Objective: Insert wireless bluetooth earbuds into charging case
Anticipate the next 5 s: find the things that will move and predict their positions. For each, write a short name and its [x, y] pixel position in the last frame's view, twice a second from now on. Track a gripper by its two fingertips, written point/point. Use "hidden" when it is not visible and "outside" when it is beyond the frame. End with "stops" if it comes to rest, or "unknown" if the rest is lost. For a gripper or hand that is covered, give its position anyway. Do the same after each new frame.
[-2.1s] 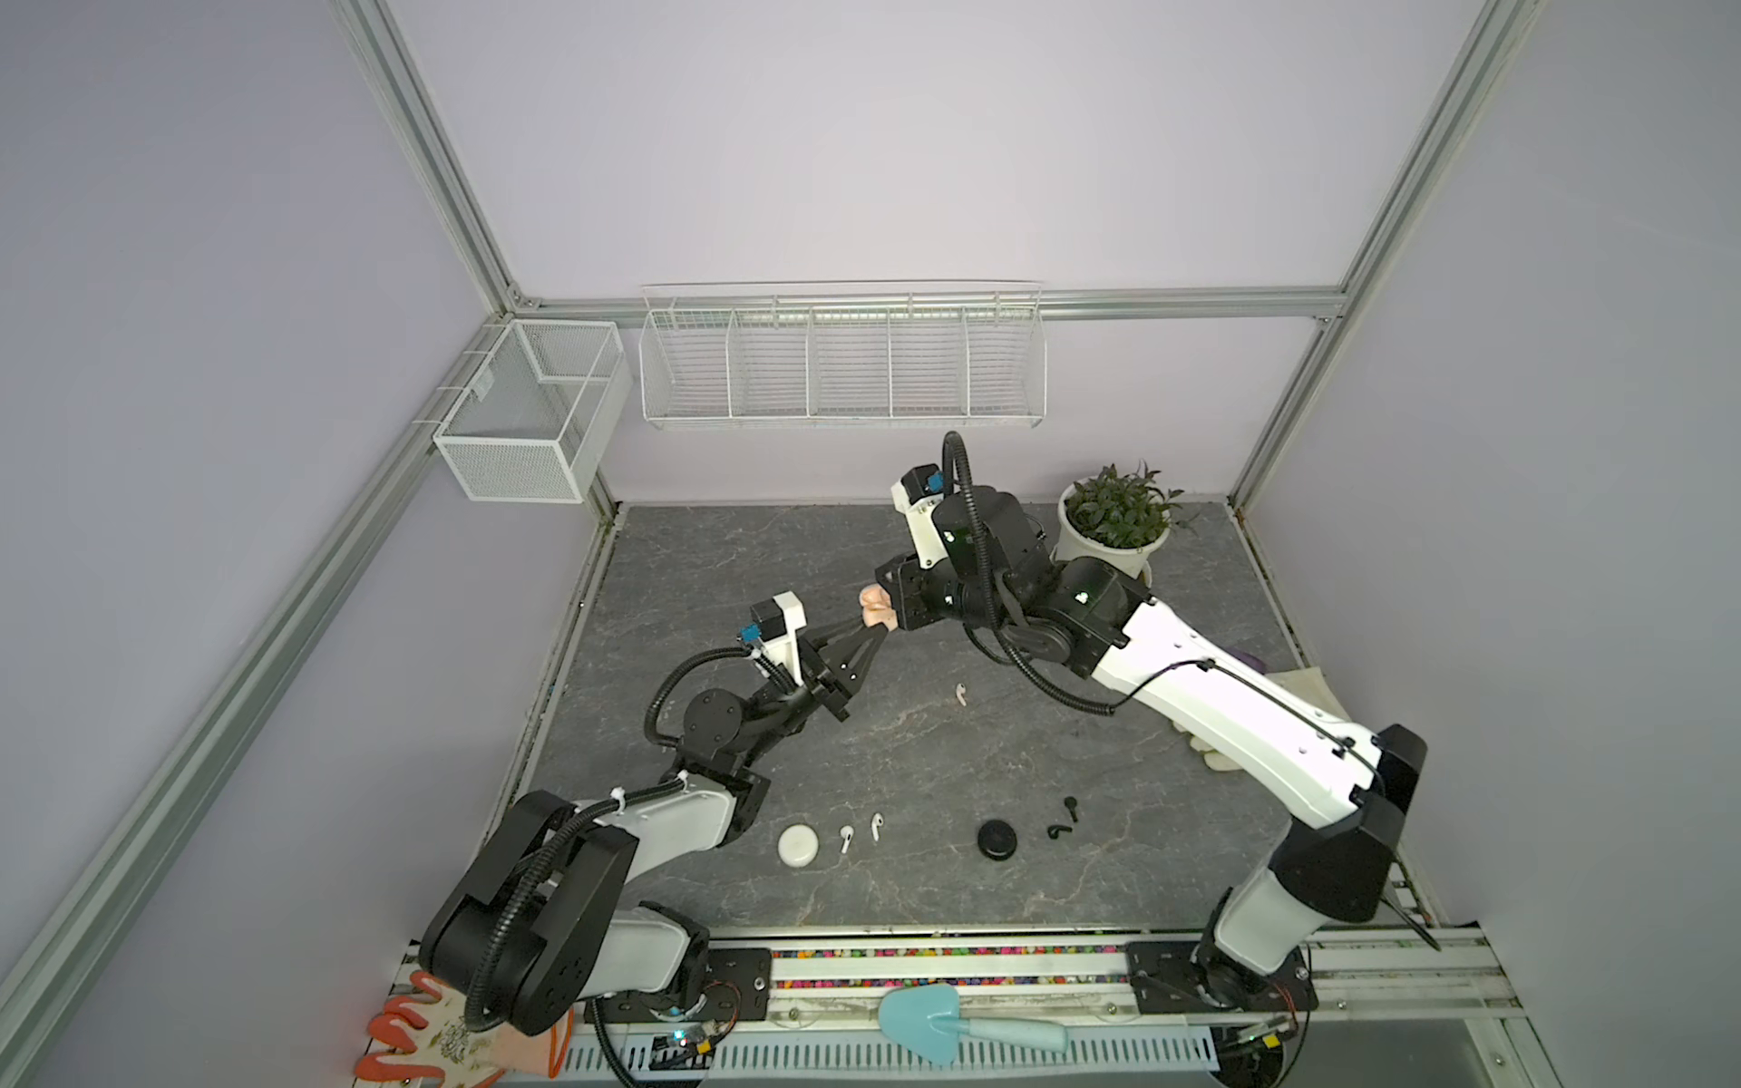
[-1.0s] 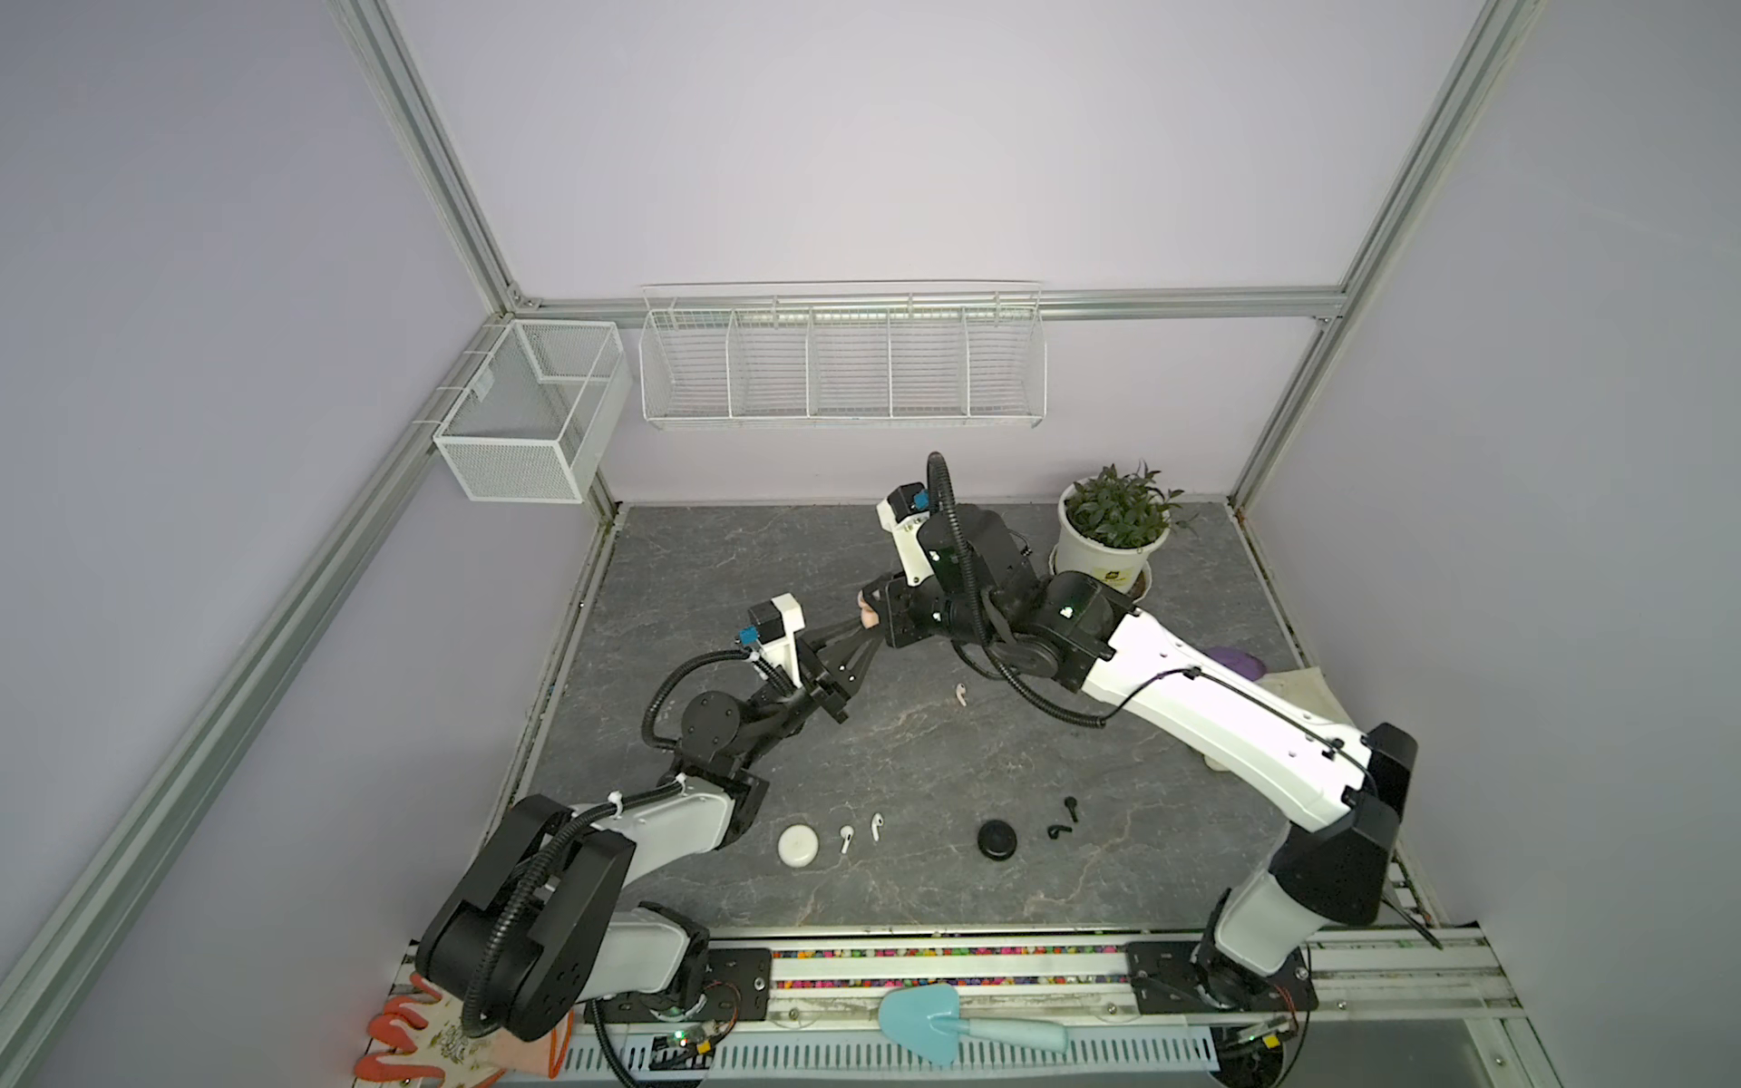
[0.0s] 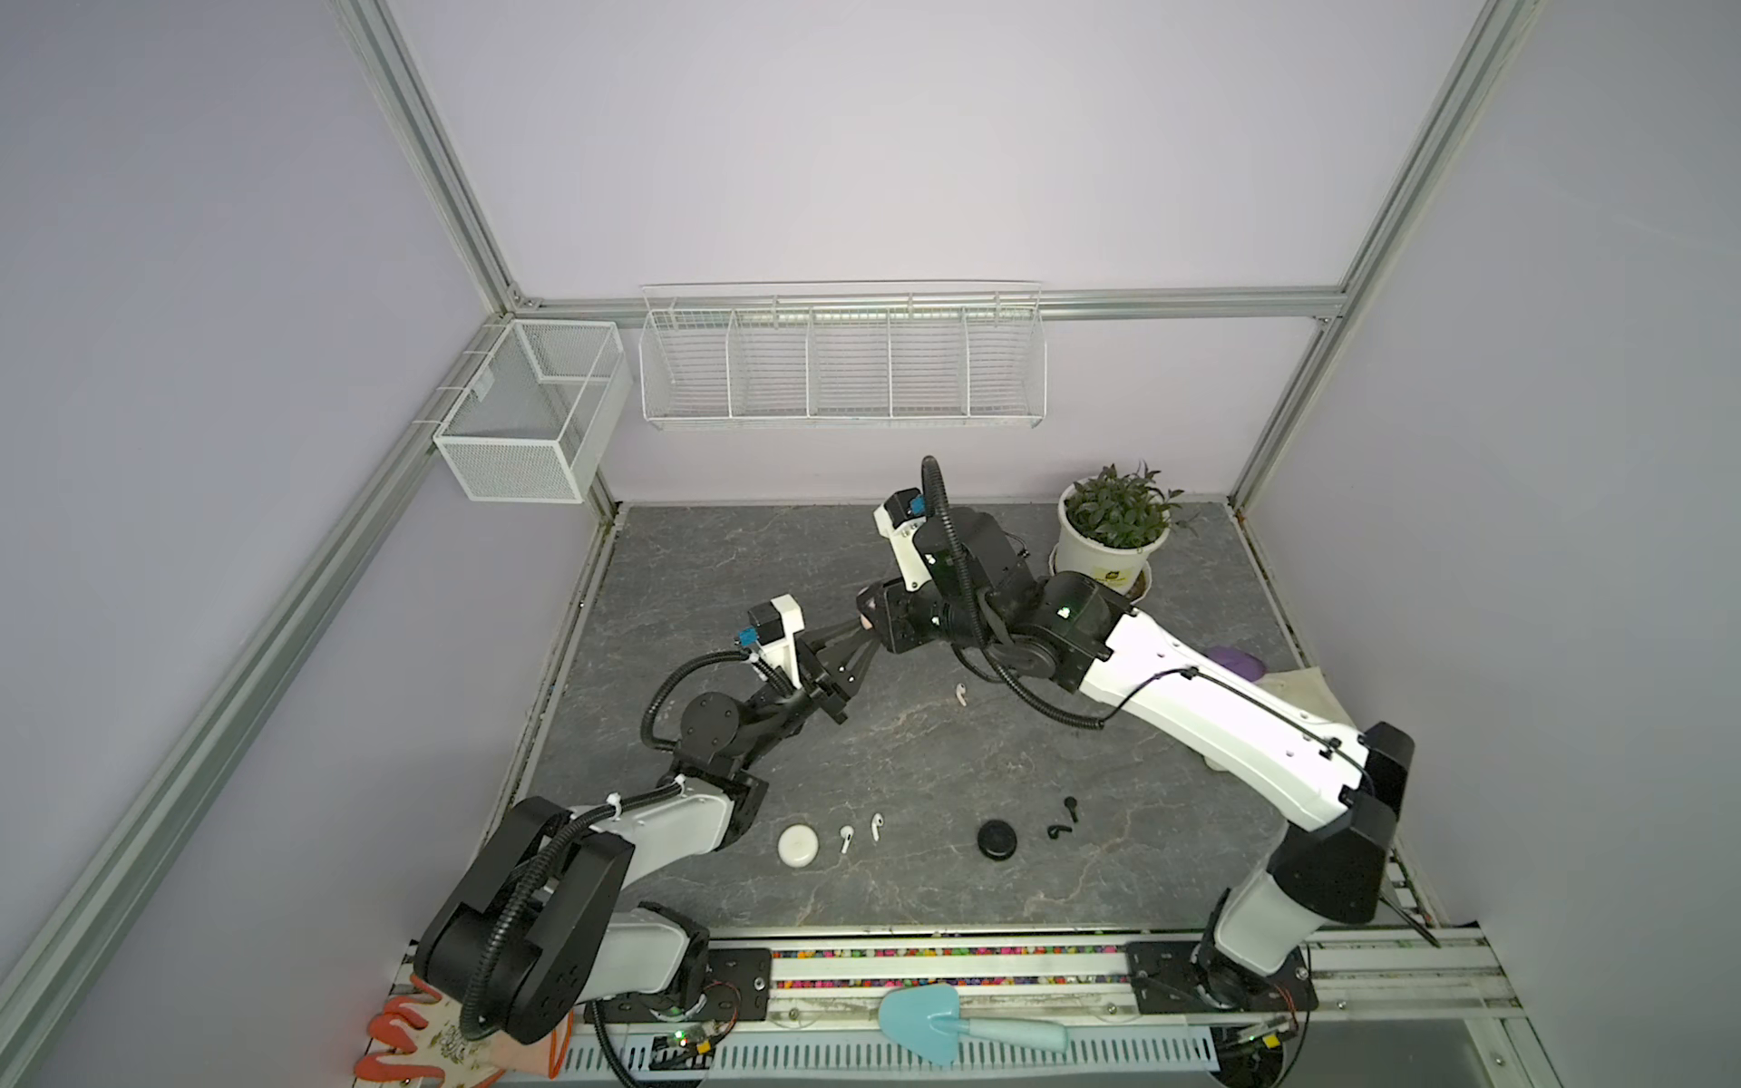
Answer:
pink earbud: [960, 694] [960, 694] [960, 694] [960, 694] [960, 695] [960, 699] [960, 699] [960, 699] [960, 693] [961, 662] [959, 614]
robot's left gripper: [872, 620]/[881, 629] [872, 630]/[880, 639] [883, 653]/[891, 663] [884, 655]/[892, 666] [884, 655]/[892, 666] [883, 656]/[891, 666] [883, 656]/[891, 666] [882, 655]/[890, 666] [881, 654]/[888, 664] [881, 644]/[889, 654] [881, 621]/[888, 630]
robot's right gripper: [862, 595]/[888, 587] [915, 581]/[953, 565] [953, 653]/[979, 647] [953, 679]/[975, 674] [952, 688]/[972, 684] [946, 690]/[961, 686] [950, 688]/[961, 685] [949, 685]/[960, 683] [950, 683]/[960, 682] [953, 653]/[962, 652] [966, 588]/[975, 588]

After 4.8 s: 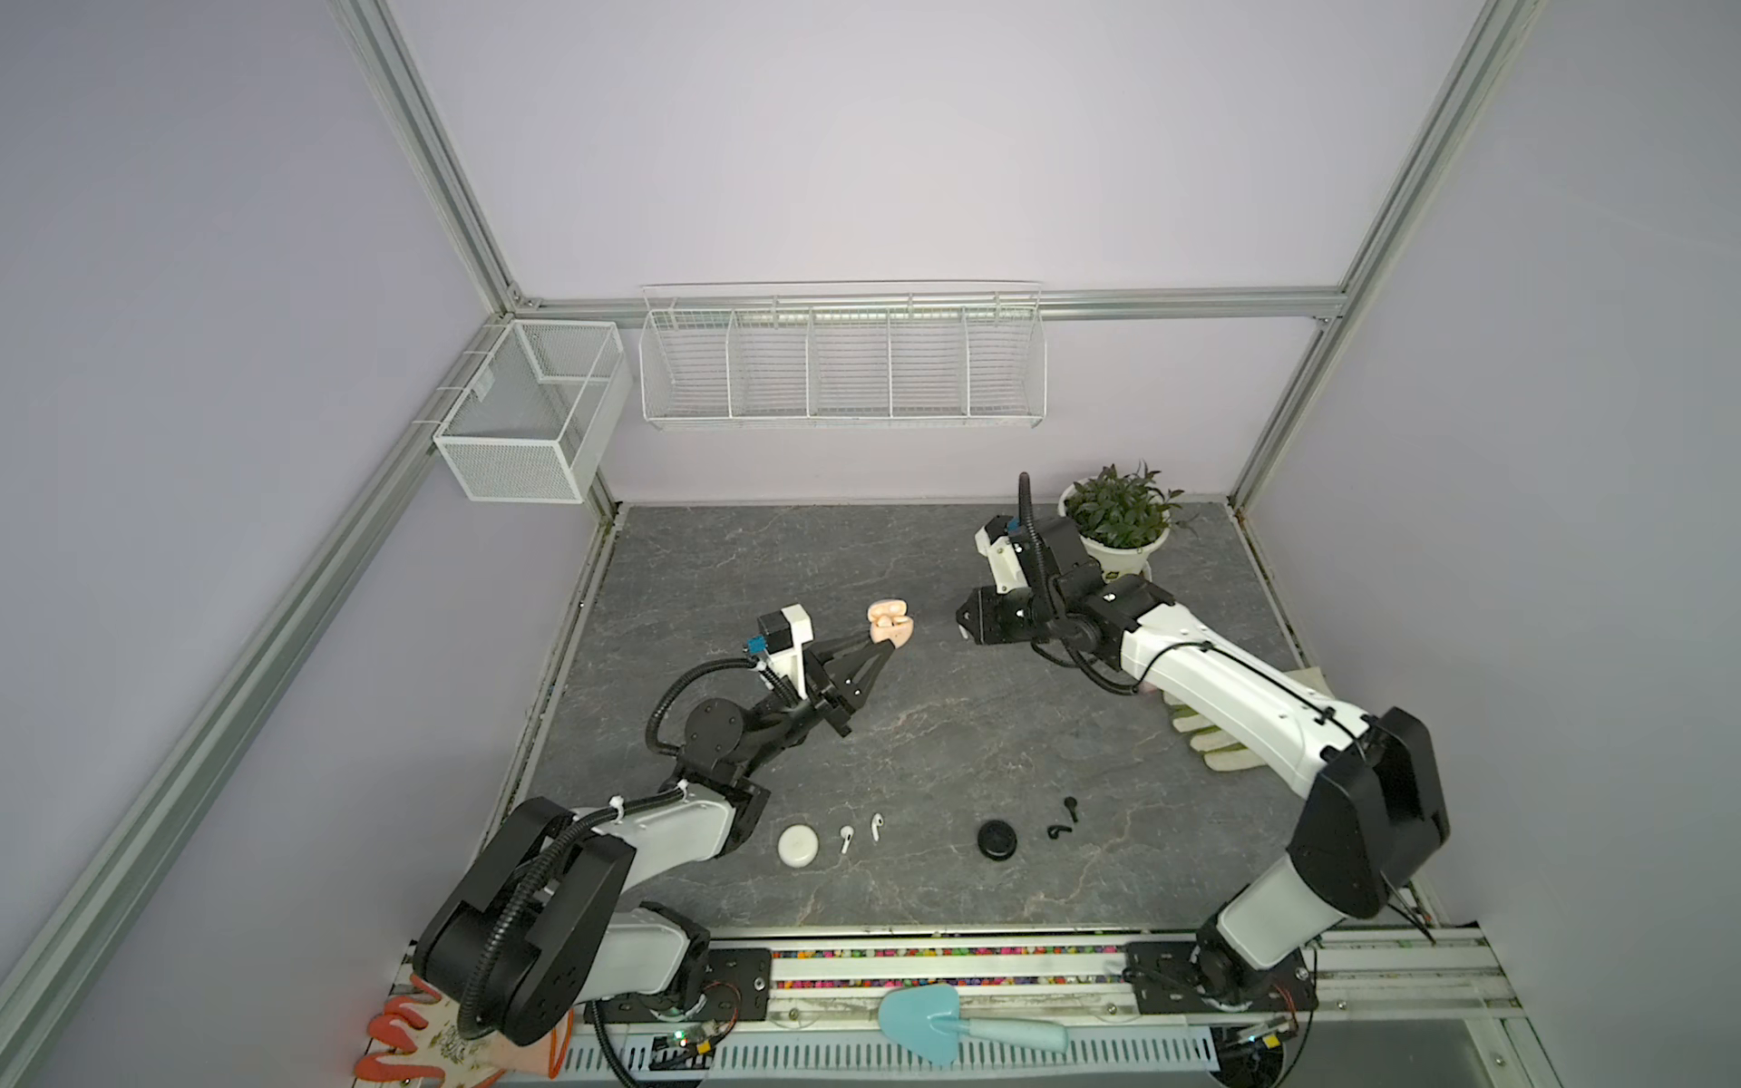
pink earbud: [963, 631] [952, 588] [917, 574] [900, 577] [892, 585] stops
robot's right gripper: [960, 611]/[969, 611] [953, 567]/[962, 566] [922, 551]/[930, 550] [907, 554]/[914, 553] [900, 562]/[907, 561] [897, 570]/[904, 569] stops

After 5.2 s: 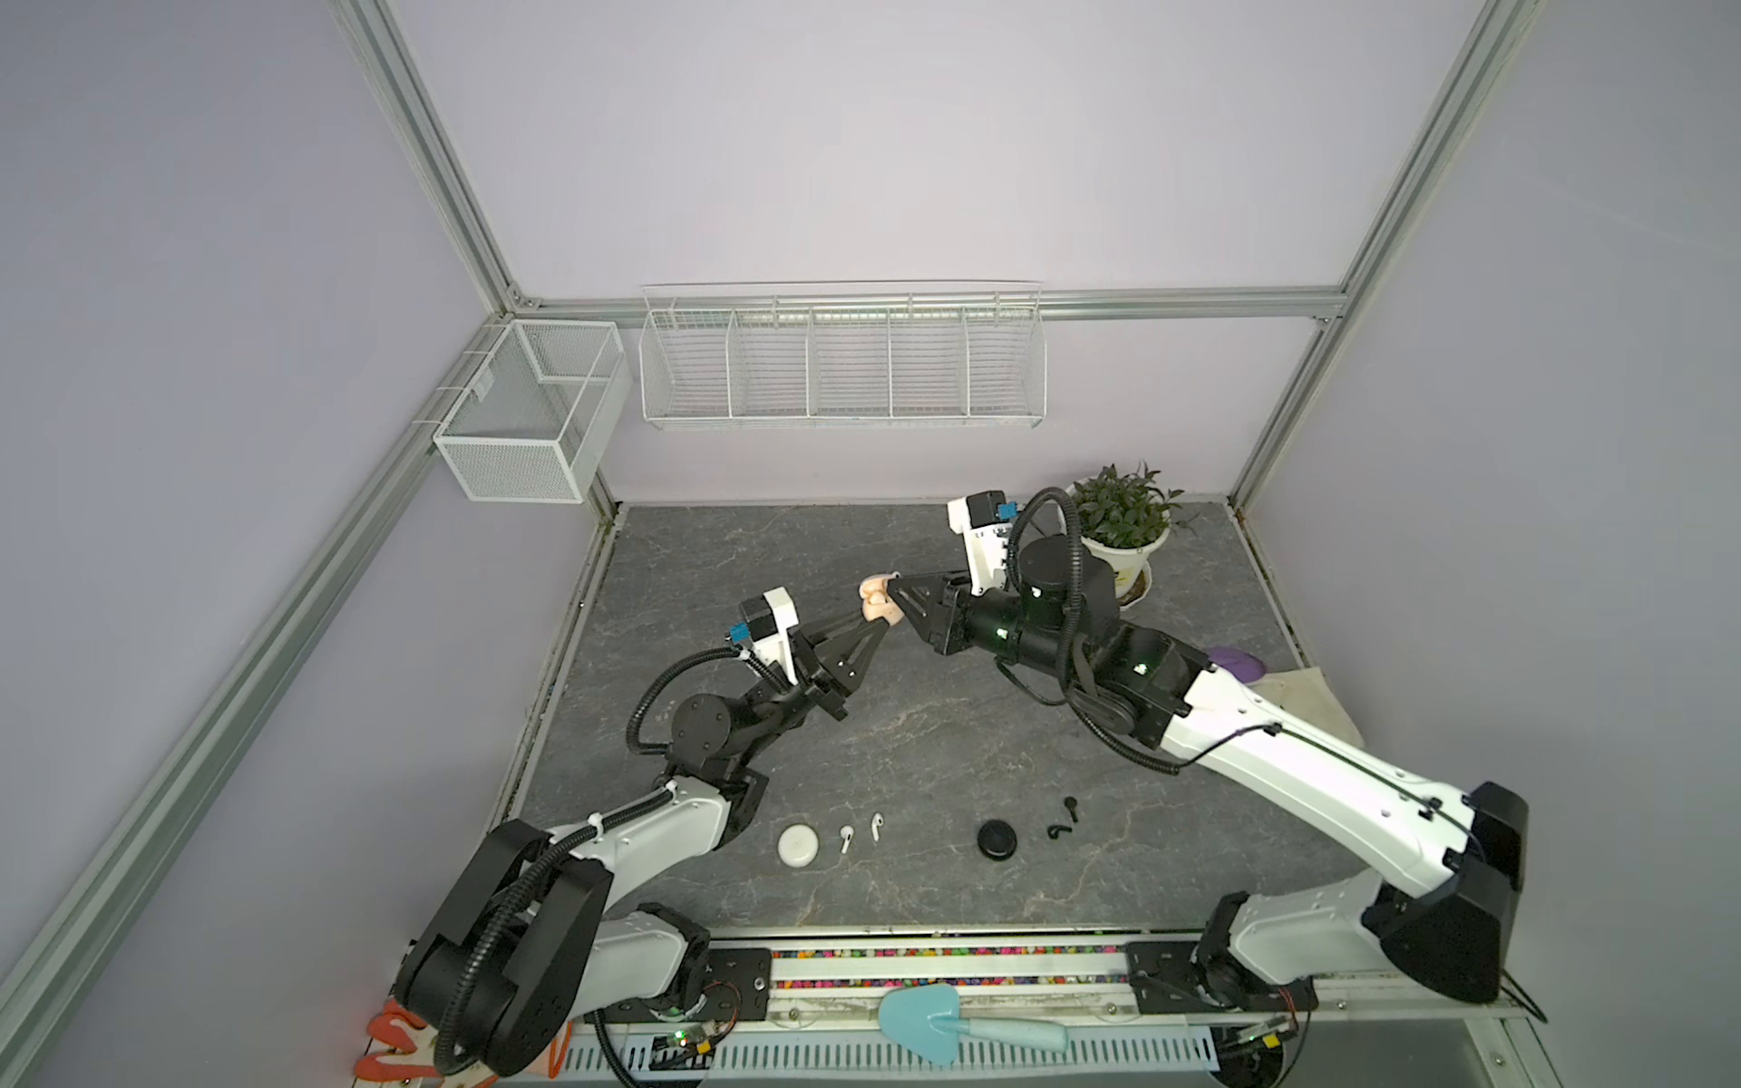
pink charging case: [881, 598] [881, 598] [879, 601] [867, 608] [865, 611] [859, 615] [851, 618] stops
pink earbud: [887, 593] [909, 596] [933, 710] [931, 710] [930, 710] [929, 714] [926, 720] [927, 724] [933, 726] hidden hidden
robot's left gripper: [875, 610]/[883, 620] [875, 610]/[883, 621] [871, 613]/[879, 624] [859, 622]/[868, 630] [858, 622]/[866, 630] [855, 635]/[864, 643] [839, 632]/[848, 640] stops
robot's right gripper: [895, 583]/[910, 580] [904, 584]/[925, 578] [983, 583]/[1011, 581] [951, 685]/[979, 684] [928, 707]/[954, 704] [906, 697]/[931, 694] [897, 711]/[919, 707] [905, 726]/[928, 721] [919, 706]/[944, 696] stops

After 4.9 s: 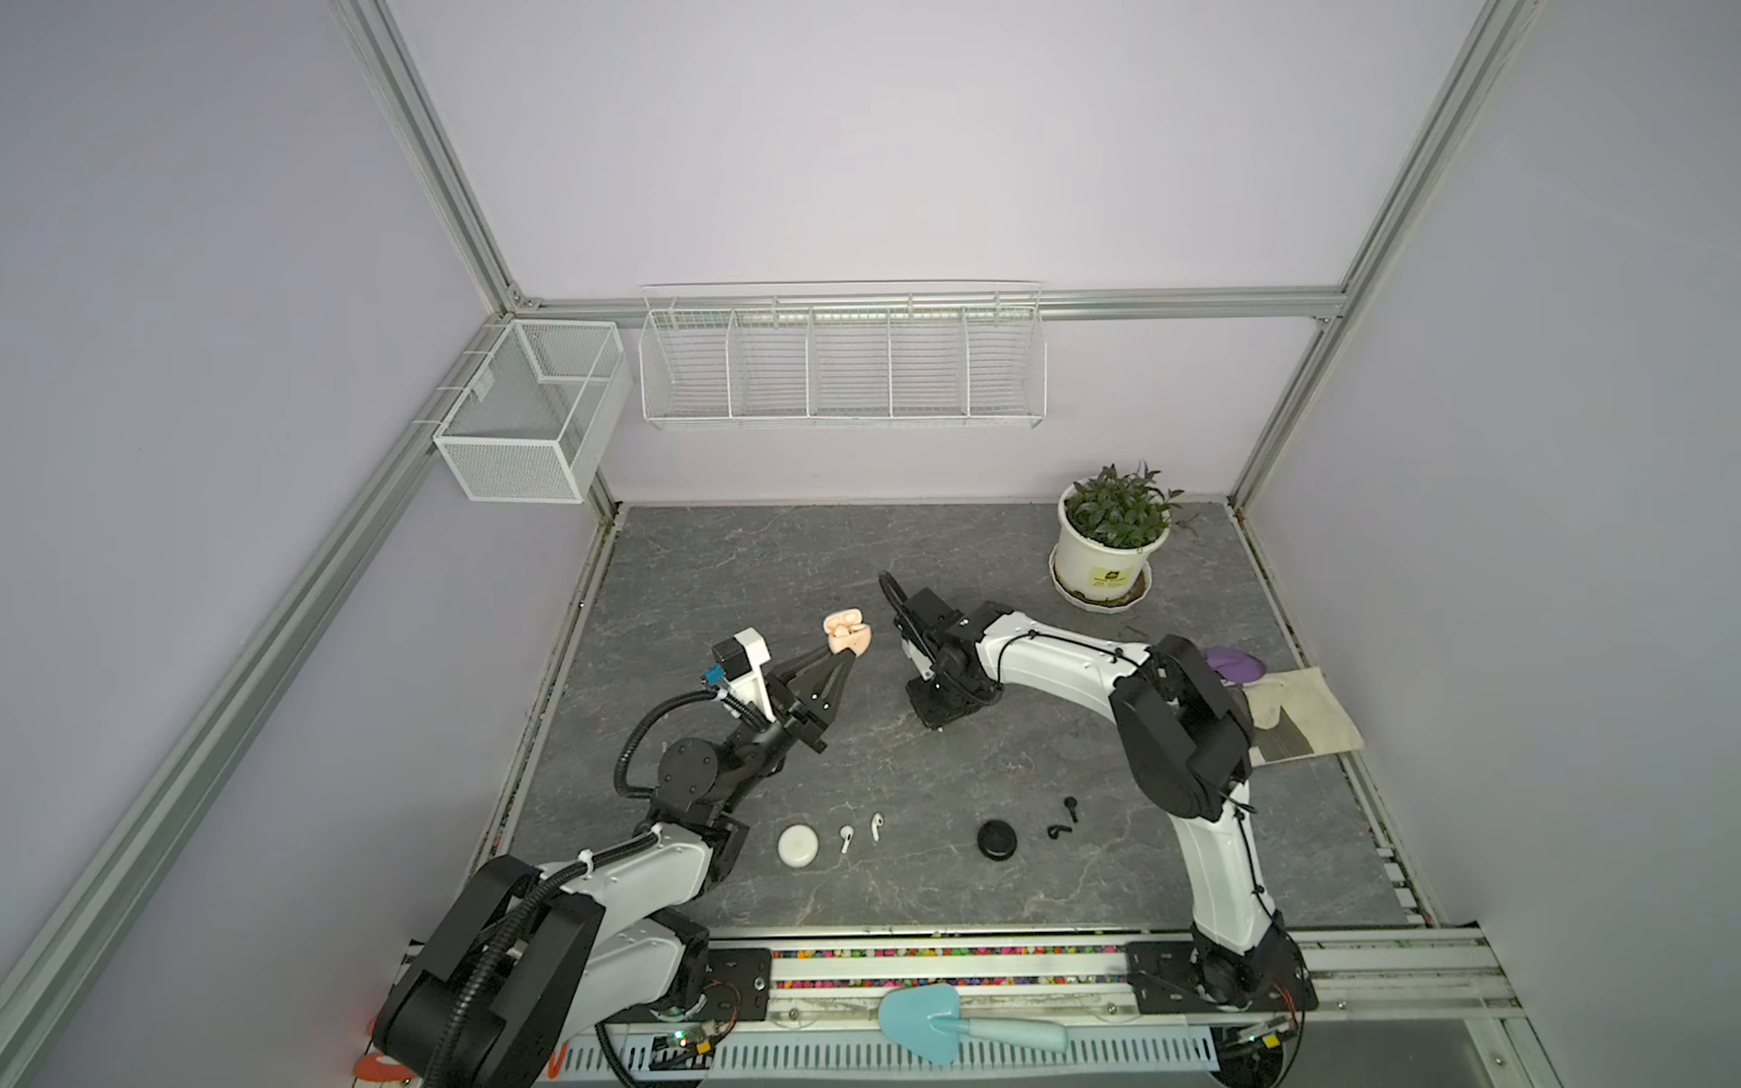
pink charging case: [846, 631] [846, 631] [846, 631] [847, 631] [850, 628] [853, 626] [854, 626] [854, 626] [854, 626] [857, 591] [862, 560]
robot's left gripper: [840, 644]/[849, 651] [839, 644]/[848, 651] [839, 644]/[848, 651] [839, 644]/[848, 652] [845, 637]/[854, 645] [846, 638]/[855, 645] [846, 638]/[855, 645] [846, 638]/[854, 645] [846, 638]/[855, 645] [851, 605]/[860, 614] [858, 571]/[867, 580]
robot's right gripper: [926, 713]/[944, 705] [929, 712]/[942, 706] [931, 712]/[939, 708] [932, 707]/[941, 704] [940, 697]/[948, 694] [953, 719]/[968, 715] [953, 716]/[970, 711] [955, 716]/[966, 713] [957, 715]/[966, 712] [960, 638]/[968, 637] [968, 513]/[975, 514]

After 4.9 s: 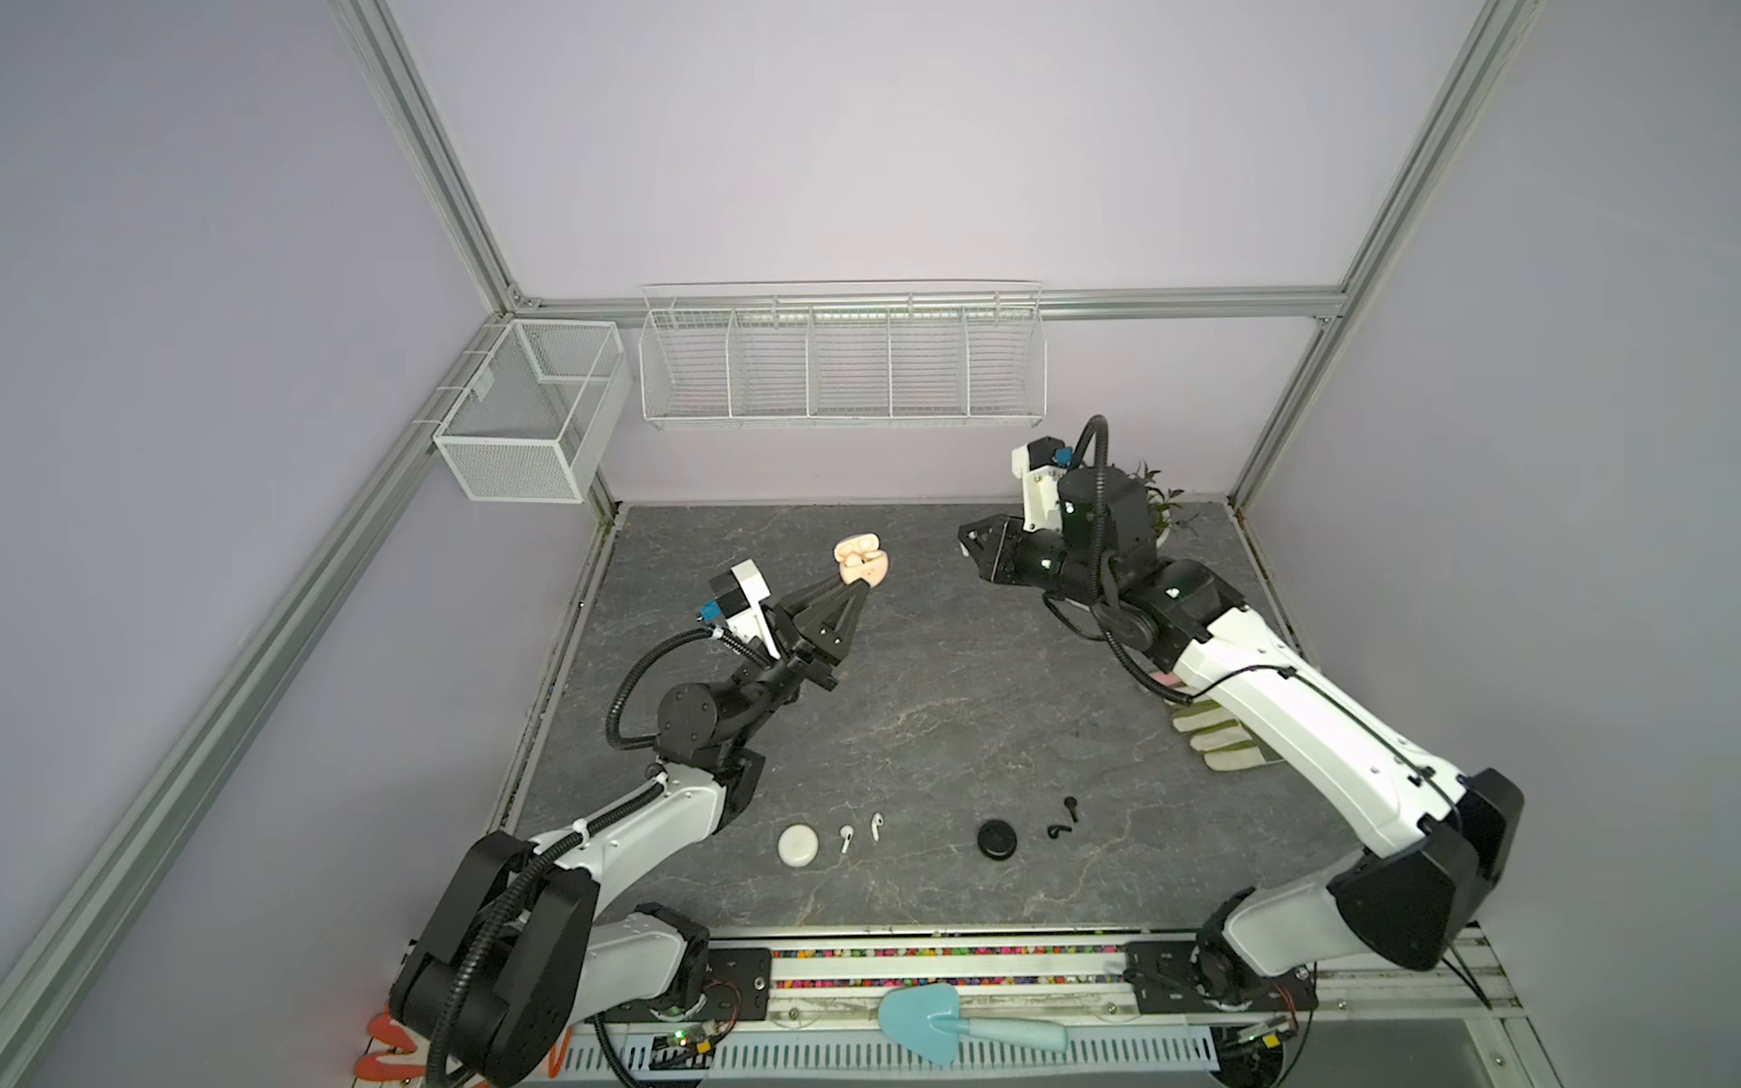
pink charging case: [860, 560] [879, 555] [881, 558] [881, 558] [881, 558] [881, 558] [884, 560] [880, 558] [887, 567] [892, 577] [890, 584]
pink earbud: [963, 549] [922, 506] [900, 517] [896, 533] [890, 543] [885, 549] [886, 552] [882, 554] hidden hidden hidden
robot's left gripper: [855, 573]/[863, 582] [872, 568]/[879, 579] [875, 571]/[883, 582] [875, 571]/[883, 582] [874, 570]/[882, 581] [874, 570]/[882, 582] [876, 571]/[883, 582] [874, 571]/[881, 582] [878, 577]/[885, 590] [886, 593]/[892, 606] [873, 586]/[880, 595]
robot's right gripper: [967, 526]/[974, 527] [933, 483]/[938, 483] [910, 494]/[914, 493] [901, 514]/[905, 514] [898, 528]/[902, 527] [896, 534]/[900, 533] [896, 538]/[903, 537] [894, 539]/[908, 537] [909, 529]/[933, 515] [893, 564]/[898, 555] [937, 592]/[941, 572]

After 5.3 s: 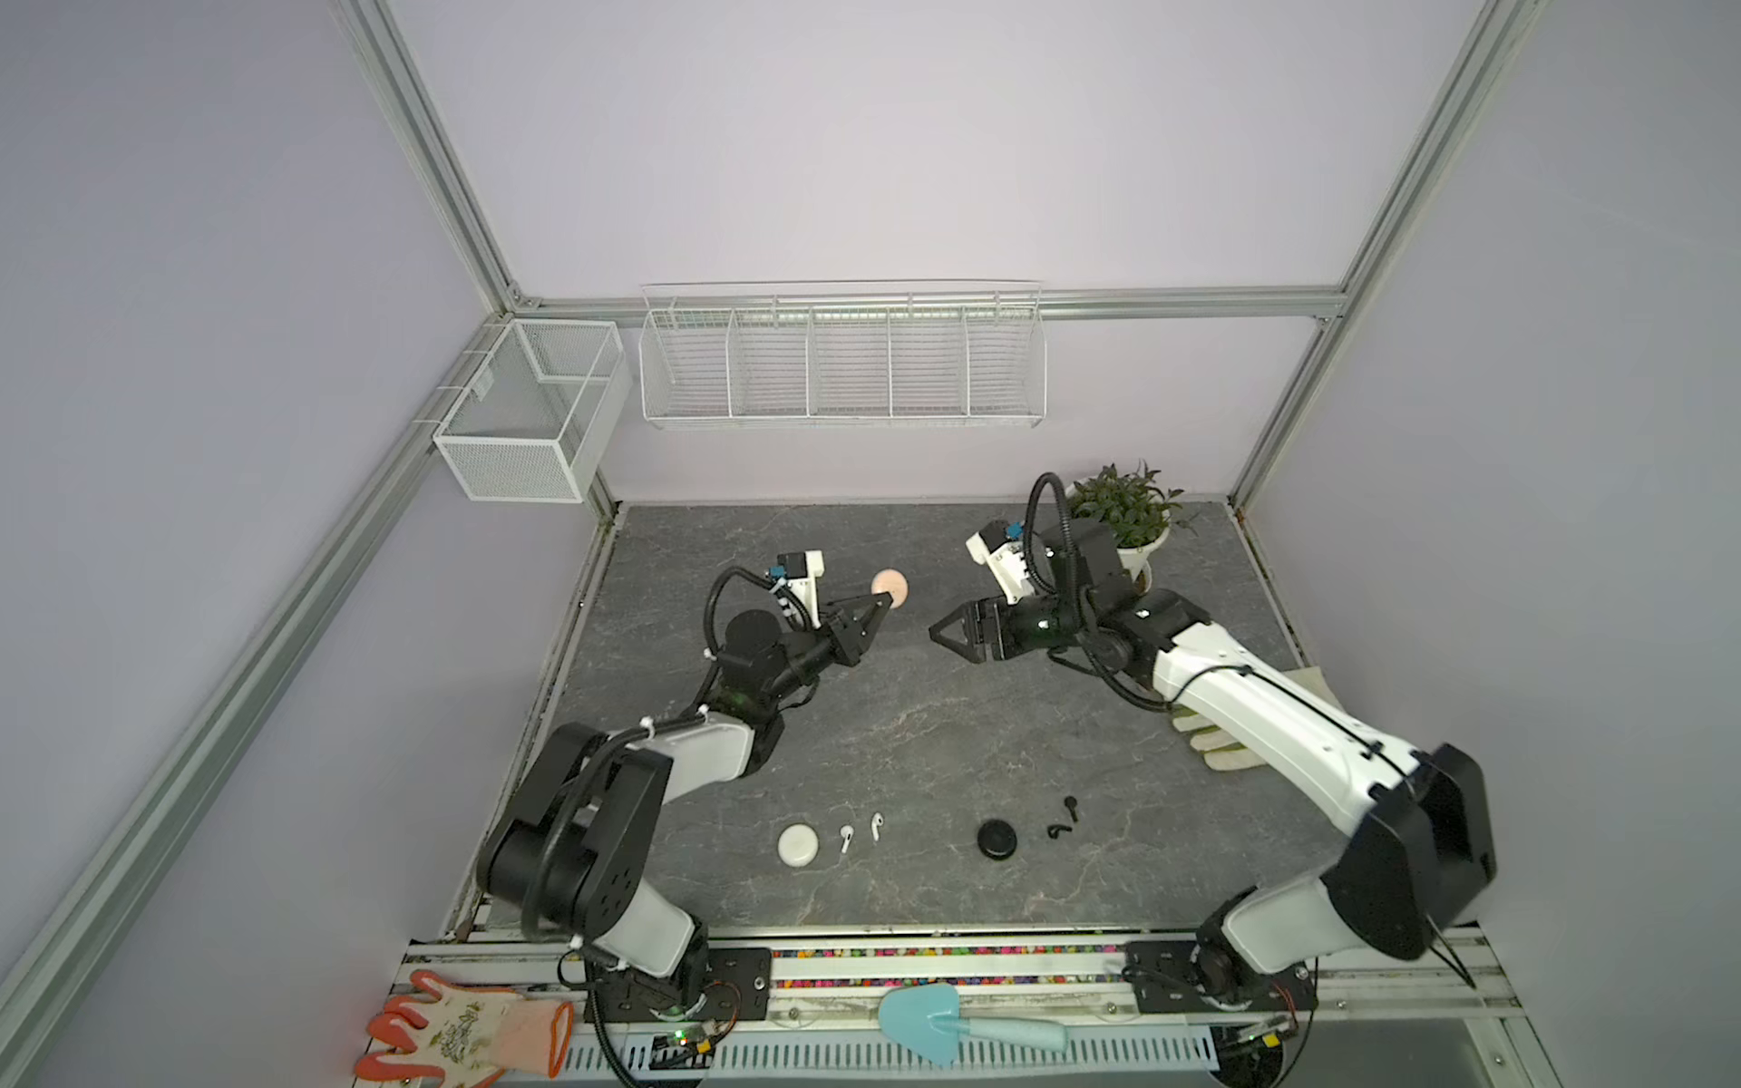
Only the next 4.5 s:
pink charging case: [889, 588] [889, 637] [888, 650] stops
white round charging case: [797, 846] [797, 846] [797, 846] [797, 846] [797, 846] [797, 846] [797, 846] [797, 845] [797, 842] [836, 747]
robot's left gripper: [880, 599]/[888, 599] [884, 648]/[892, 644] [883, 659]/[891, 654] [875, 674]/[891, 663] [835, 683]/[855, 668] [787, 693]/[806, 670] [767, 711]/[785, 685] [766, 710]/[785, 684] [766, 709]/[785, 683] [771, 689]/[786, 669]
robot's right gripper: [933, 634]/[965, 625] [934, 667]/[969, 659] [930, 663]/[965, 655] [936, 652]/[972, 639] [901, 776]/[921, 726] [823, 844]/[815, 774] [808, 875]/[788, 812] [805, 869]/[791, 820] [798, 861]/[788, 825] [825, 769]/[824, 731]

